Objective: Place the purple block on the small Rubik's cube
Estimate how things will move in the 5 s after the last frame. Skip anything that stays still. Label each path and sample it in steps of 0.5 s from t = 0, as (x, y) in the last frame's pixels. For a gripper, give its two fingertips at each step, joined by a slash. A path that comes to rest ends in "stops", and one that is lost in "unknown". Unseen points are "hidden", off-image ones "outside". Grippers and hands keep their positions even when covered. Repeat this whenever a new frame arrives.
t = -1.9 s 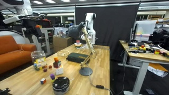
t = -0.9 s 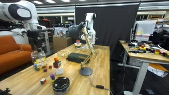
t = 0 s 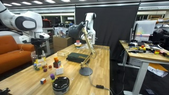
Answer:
dark purple block: (45, 70) (45, 70) (45, 70) (45, 70) (45, 70) (45, 70) (45, 70) (45, 70) (45, 70) (45, 69) (44, 66)
gripper: (40, 59)/(38, 55) (40, 62)/(38, 58) (39, 64)/(38, 59) (42, 67)/(41, 62) (42, 67)/(41, 62) (42, 71)/(43, 66) (41, 73)/(44, 68) (42, 72)/(45, 67) (44, 72)/(46, 67) (44, 72)/(46, 68) (45, 70)/(46, 69)

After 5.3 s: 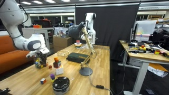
dark purple block: (44, 65) (38, 65) (37, 67) (38, 70) (39, 71) (39, 72) (41, 73) (43, 76) (44, 77) stops
gripper: (45, 66)/(45, 65) (38, 66)/(38, 64) (36, 66)/(37, 64) (37, 71)/(39, 69) (38, 72)/(40, 70) (38, 72)/(40, 70) (42, 75)/(44, 73) (42, 77)/(44, 75) (43, 78)/(45, 76) stops

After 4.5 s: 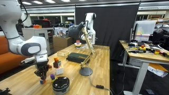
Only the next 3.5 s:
gripper: (43, 79)/(45, 77) (42, 79)/(45, 77) (43, 78)/(45, 76) (42, 79)/(44, 77) (41, 79)/(43, 77) (41, 79)/(44, 77) (40, 80)/(45, 76) (36, 78)/(45, 72)

